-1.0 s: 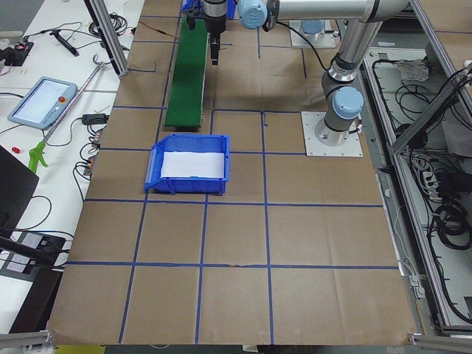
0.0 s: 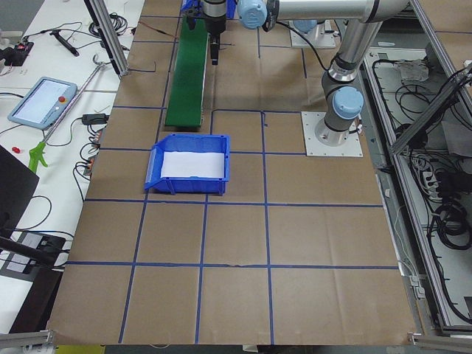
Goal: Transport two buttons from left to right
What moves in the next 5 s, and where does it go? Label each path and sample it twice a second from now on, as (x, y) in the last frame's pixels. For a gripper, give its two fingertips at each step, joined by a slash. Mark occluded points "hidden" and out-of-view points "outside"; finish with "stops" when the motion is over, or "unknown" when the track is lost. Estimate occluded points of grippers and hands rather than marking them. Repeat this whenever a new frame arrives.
robot's right gripper: outside outside (207, 3)/outside outside outside outside outside outside outside stops

